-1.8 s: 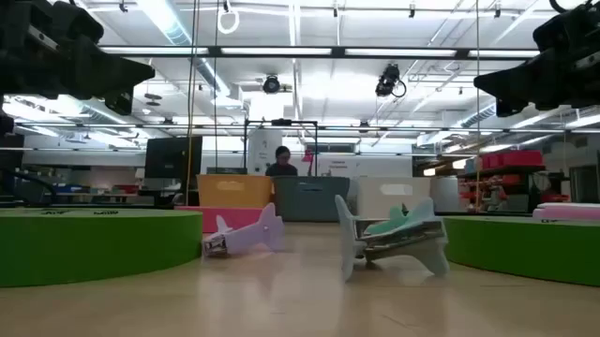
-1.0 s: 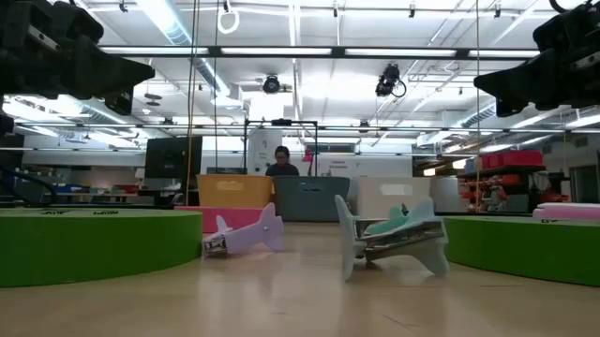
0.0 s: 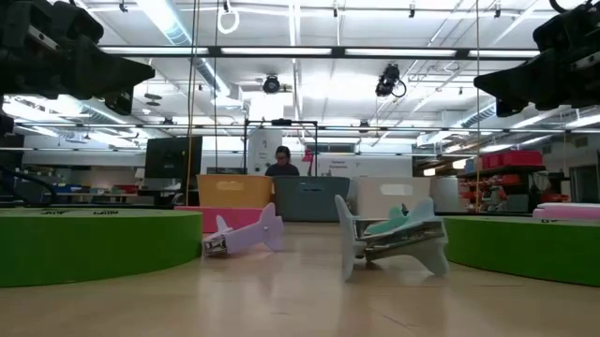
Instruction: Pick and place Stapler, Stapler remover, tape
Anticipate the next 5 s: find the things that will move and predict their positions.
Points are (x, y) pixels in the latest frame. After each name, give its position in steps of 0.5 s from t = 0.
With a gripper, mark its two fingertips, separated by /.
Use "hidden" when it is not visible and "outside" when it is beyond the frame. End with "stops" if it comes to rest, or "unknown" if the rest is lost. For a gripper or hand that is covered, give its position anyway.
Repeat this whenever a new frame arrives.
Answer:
robot's right gripper: (476, 82)/(476, 82) (476, 82)/(476, 82) (476, 82)/(476, 82) (476, 82)/(476, 82) (476, 82)/(476, 82) (477, 50)/(477, 50) (483, 14)/(483, 14) outside outside outside outside

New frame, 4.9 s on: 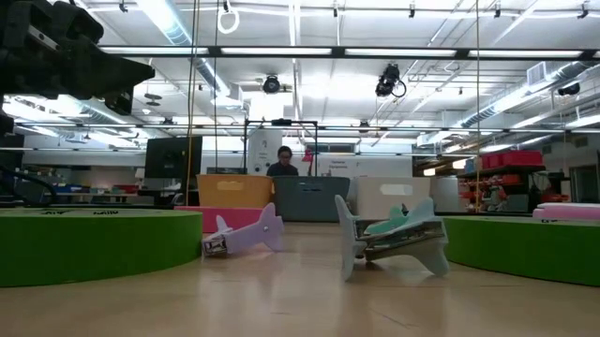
robot's right gripper: outside (418, 8)/(418, 8) (427, 77)/(426, 78) (451, 138)/(439, 136) (462, 178)/(432, 170) (443, 198)/(418, 191) (443, 203)/(418, 198) (453, 225)/(428, 217) (443, 212)/(420, 204) (438, 211)/(424, 207) (432, 209)/(430, 209)

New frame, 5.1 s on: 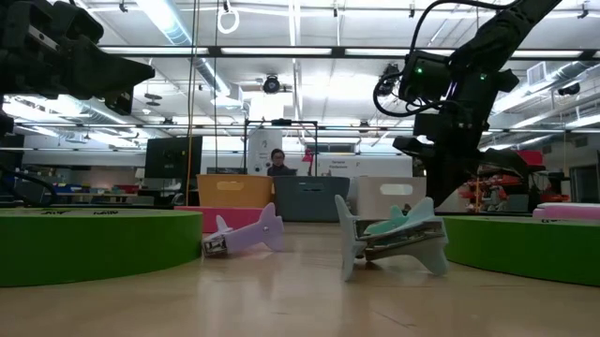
dark brown staple remover: hidden hidden hidden (379, 130) (380, 137) (382, 157) (385, 175) (386, 183) stops
robot's right gripper: (432, 209)/(430, 209) (431, 209)/(431, 209) (420, 178)/(419, 177) (393, 118)/(393, 118) (387, 123)/(387, 123) (391, 149)/(391, 148) (386, 172)/(386, 171) stops

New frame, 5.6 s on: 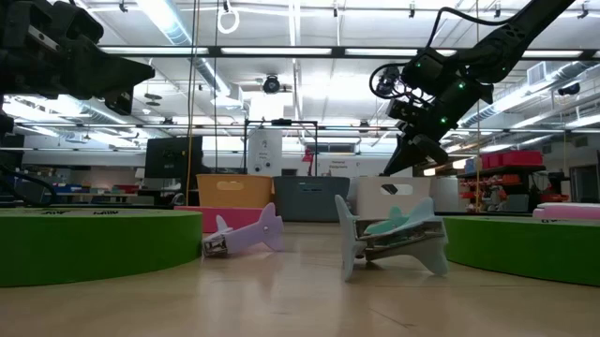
robot's right gripper: (386, 173)/(386, 173) (386, 173)/(386, 173) (386, 173)/(386, 173) (386, 174)/(385, 172) (383, 158)/(381, 153) (384, 133)/(381, 130) (384, 108)/(377, 110) (395, 87)/(385, 97) (407, 95)/(395, 107) (410, 118)/(397, 129) (416, 133)/(399, 142)

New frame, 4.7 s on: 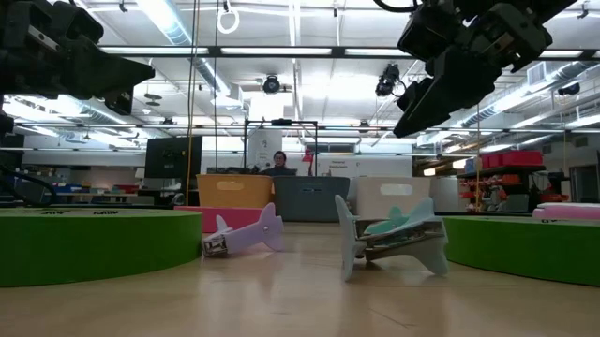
mint green airplane stapler: (390, 227) (390, 227) (390, 227) (390, 227) (390, 227) (390, 227) (390, 227) (394, 228) (398, 231) (386, 192) (370, 147)
robot's right gripper: (411, 124)/(398, 134) (419, 139)/(398, 150) (443, 167)/(416, 180) (431, 181)/(410, 193) (414, 173)/(400, 186) (414, 209)/(402, 220) (412, 216)/(403, 224) (409, 218)/(406, 222) (407, 220)/(407, 220) (396, 205)/(396, 205) (368, 139)/(367, 140)

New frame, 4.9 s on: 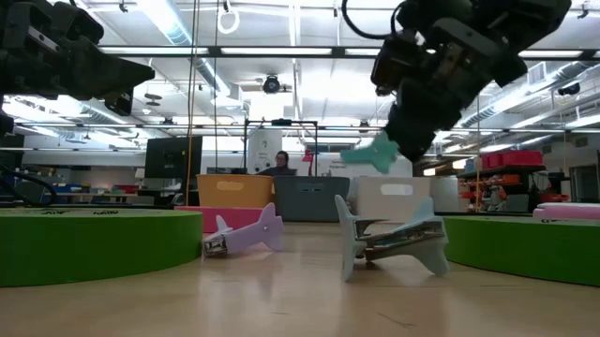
mint green airplane stapler: (373, 153) (358, 124) (363, 147) (372, 156) (380, 166) (389, 175) hidden hidden hidden hidden hidden
robot's right gripper: (372, 150)/(372, 151) (361, 124)/(361, 124) (368, 144)/(368, 144) (382, 151)/(382, 151) (389, 162)/(389, 162) (392, 169)/(393, 169) (389, 168)/(396, 169) (382, 160)/(390, 164) (377, 131)/(384, 136) (385, 106)/(388, 112) (391, 86)/(385, 94)

